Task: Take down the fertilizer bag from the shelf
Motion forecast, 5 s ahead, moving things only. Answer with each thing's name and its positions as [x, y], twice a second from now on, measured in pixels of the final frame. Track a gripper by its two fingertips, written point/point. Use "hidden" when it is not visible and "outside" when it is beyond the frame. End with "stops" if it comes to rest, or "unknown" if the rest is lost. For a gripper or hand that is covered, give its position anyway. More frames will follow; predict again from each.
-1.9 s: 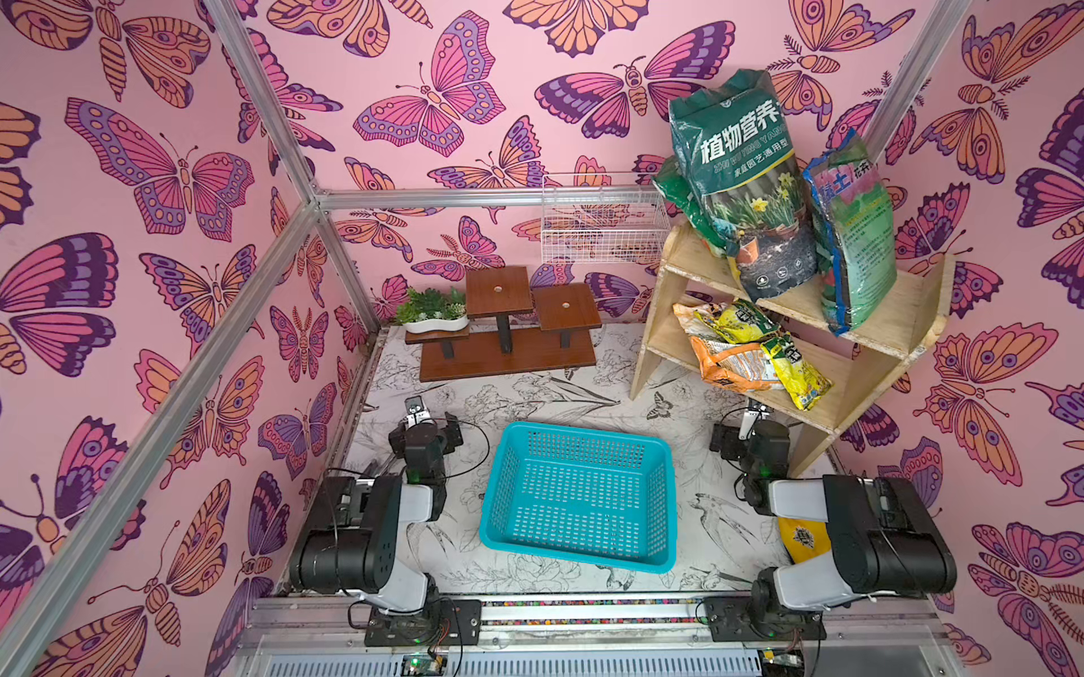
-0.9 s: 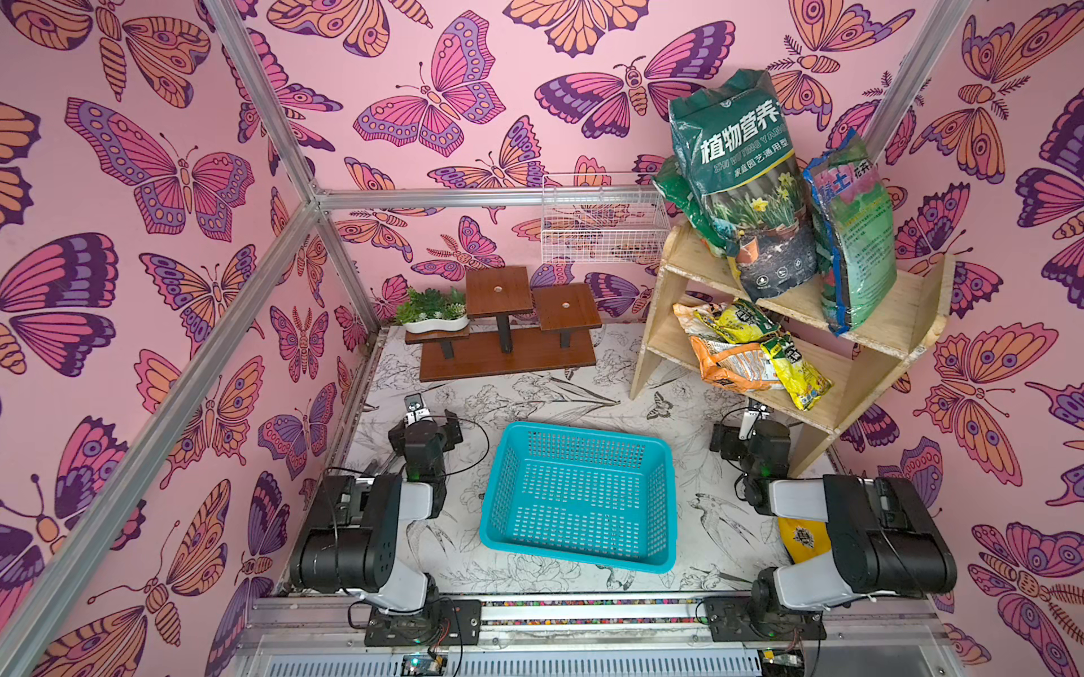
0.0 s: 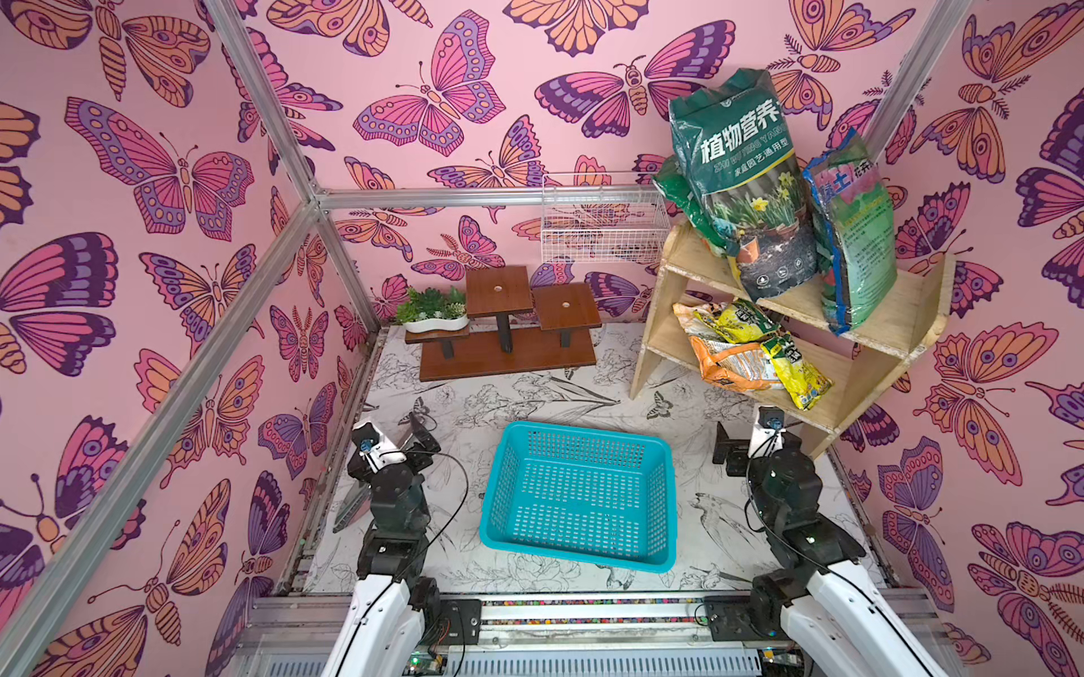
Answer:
blue and green printed fertilizer bag: [852, 234] [852, 234] [852, 234] [852, 234] [852, 234] [863, 239] [835, 285] [797, 341] [760, 397] [629, 408] [560, 393]
left gripper: [368, 433]/[413, 415] [370, 439]/[416, 420] [372, 446]/[418, 425] [374, 445]/[420, 425] [372, 414]/[421, 396] [380, 391]/[431, 378] [382, 392]/[433, 383] [381, 398]/[432, 391] [380, 403]/[430, 399] stops
right gripper: [720, 421]/[771, 421] [768, 364]/[827, 365] [817, 306]/[883, 309] [812, 274]/[878, 276] [828, 260]/[860, 261] [846, 275]/[865, 277] [828, 320]/[844, 319] [802, 372]/[814, 366] [776, 423]/[785, 414] [651, 432]/[660, 423] [580, 426]/[589, 418]

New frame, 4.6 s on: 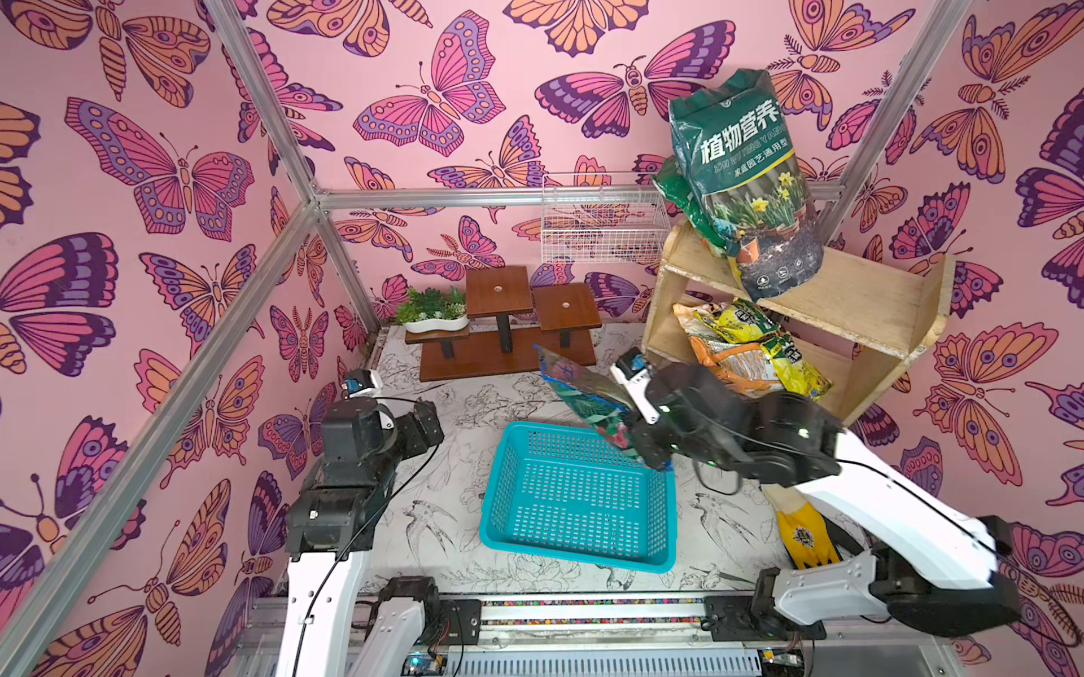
blue and green printed fertilizer bag: [598, 408] [550, 389] [530, 398] [511, 409] [503, 430] [495, 447] [488, 454] stops
turquoise plastic basket: [579, 496] [579, 496] [579, 496] [577, 494] [568, 482] [560, 474] stops
right gripper: [622, 432]/[630, 423] [569, 425]/[579, 416] [548, 439]/[559, 430] [530, 454]/[540, 446] [519, 473]/[530, 465] [501, 487]/[520, 473] [484, 475]/[528, 450] [552, 391]/[623, 379] [695, 320]/[775, 313] [712, 269]/[782, 263] [700, 259]/[761, 250]

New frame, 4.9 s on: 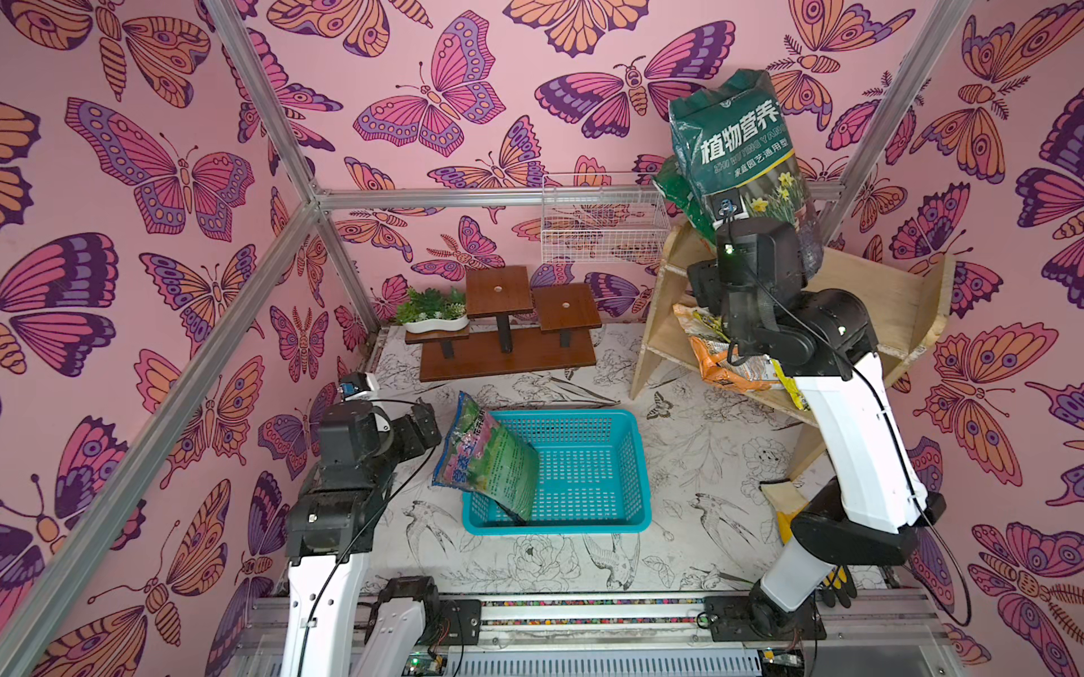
large dark green fertilizer bag: [747, 183] [745, 182] [744, 181] [755, 188] [707, 208] [633, 265] [556, 335] [534, 380] [521, 398] [506, 409] [506, 419]
right gripper: [696, 261]/[761, 250] [717, 253]/[761, 247] [738, 245]/[761, 243] [763, 255]/[782, 253] [728, 297]/[747, 290] [668, 355]/[686, 346] [605, 418]/[620, 406] [578, 449]/[593, 438] [559, 458]/[573, 448] [541, 461]/[554, 453] [530, 466]/[548, 452]

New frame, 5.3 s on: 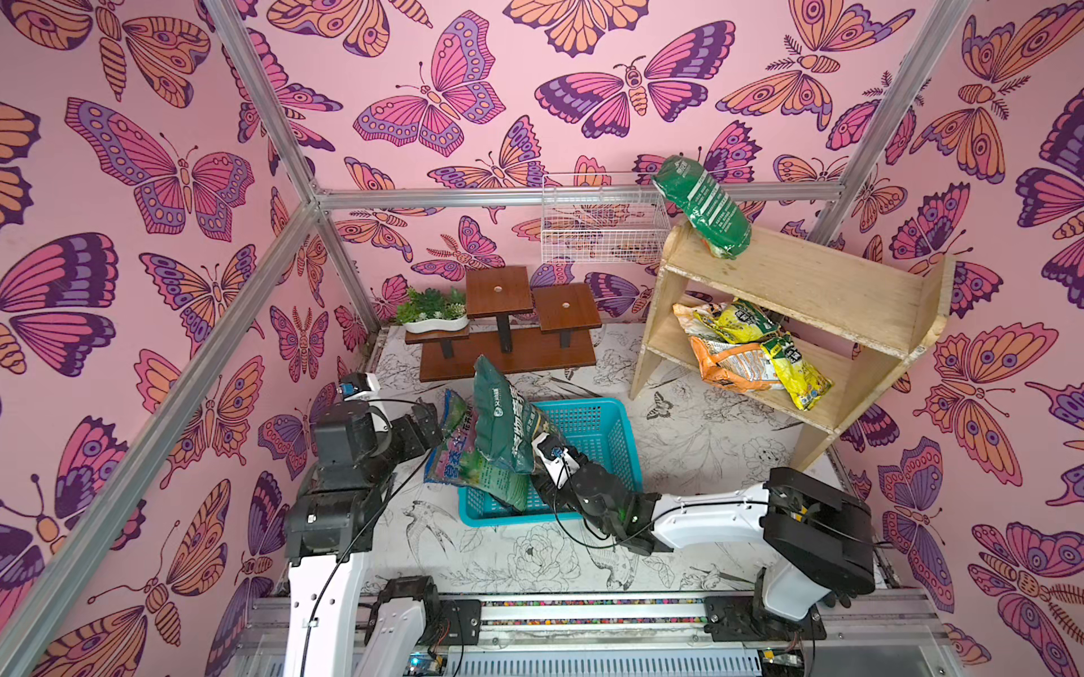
small green fertilizer bag: [703, 206] [703, 206] [703, 206] [703, 206] [703, 206] [703, 206] [703, 206] [703, 206] [700, 206] [701, 212] [717, 226]
right gripper: [525, 469]/[549, 447] [522, 477]/[564, 442] [554, 448]/[601, 416] [512, 432]/[553, 407] [577, 352]/[633, 335] [677, 260]/[738, 256] [669, 244]/[723, 233] [662, 238]/[713, 223] [681, 228]/[707, 222] [696, 233]/[709, 229] [721, 256]/[733, 252]

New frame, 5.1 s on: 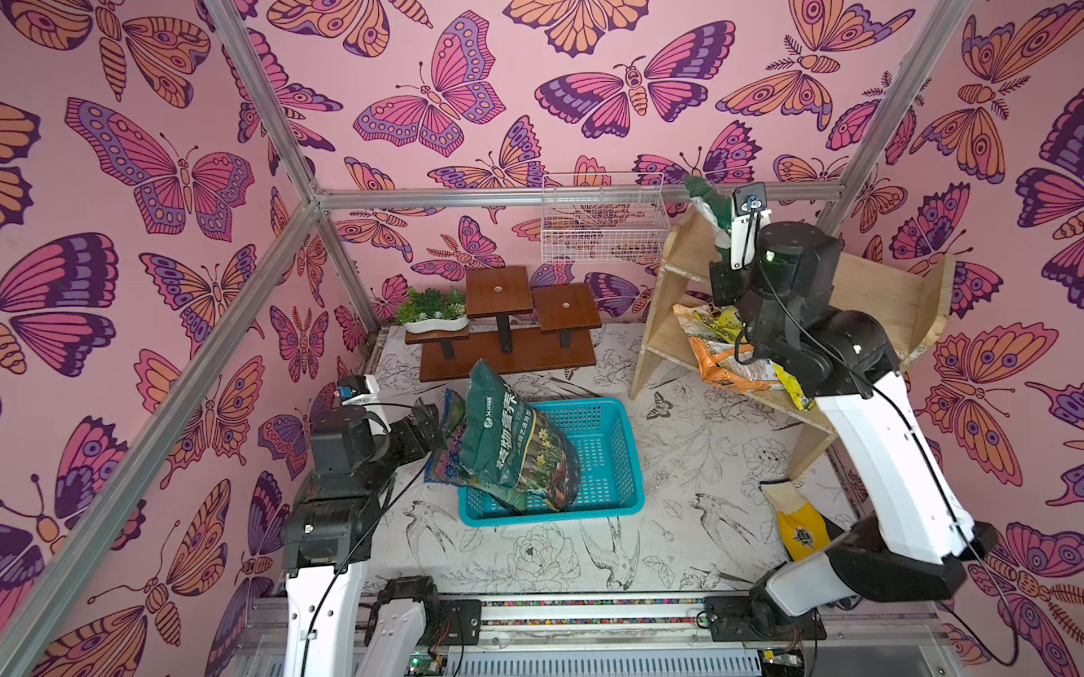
small green fertilizer bag: [720, 228] [667, 280] [608, 334] [581, 374] [560, 396] [557, 410] [559, 416] [563, 425] stops
right gripper: [725, 259]/[737, 256] [683, 323]/[694, 318] [629, 376]/[639, 371] [598, 412]/[608, 407] [572, 429]/[582, 424] [564, 438]/[575, 433] [561, 438]/[581, 431] [556, 431]/[598, 420] [592, 377]/[646, 369] [653, 340]/[707, 334] [662, 346]/[705, 336]

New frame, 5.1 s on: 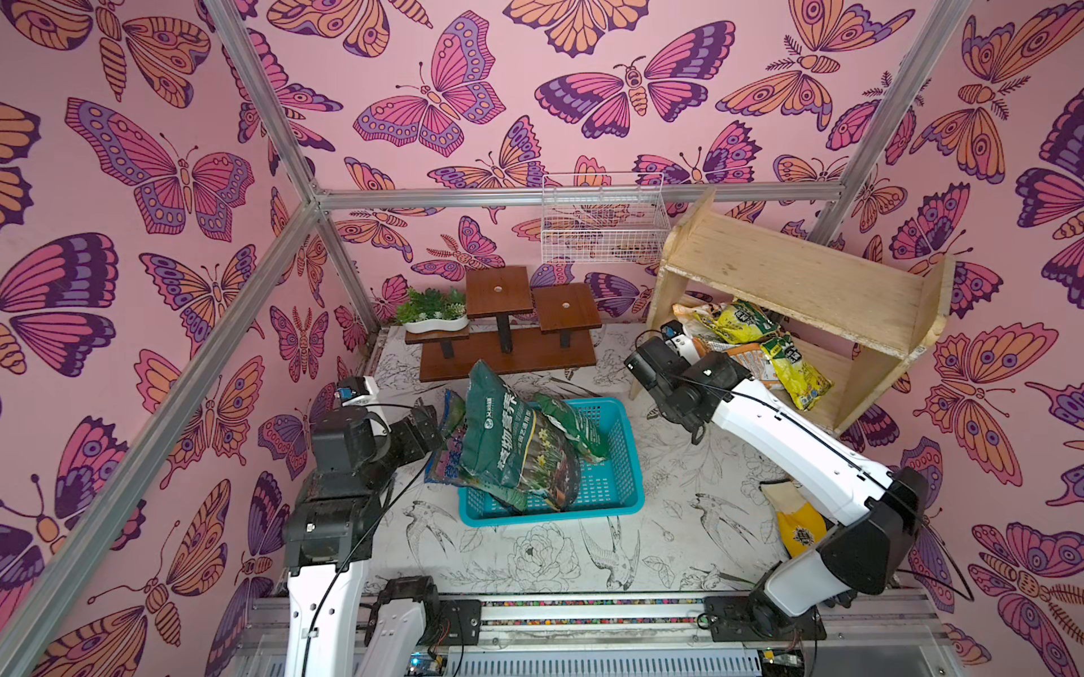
orange and white fertilizer bag: [733, 364] [732, 364] [730, 364] hidden [676, 411] [656, 414] [623, 422] [610, 426] [602, 429] [600, 436] [603, 440]
right gripper: [664, 347]/[705, 337] [674, 347]/[704, 339] [688, 349]/[700, 344] [706, 363]/[716, 359] [697, 386]/[707, 382] [663, 395]/[674, 390] [624, 398]/[635, 393] [601, 402]/[611, 397] [580, 411]/[591, 405] [562, 419]/[586, 409] [554, 418]/[598, 401]

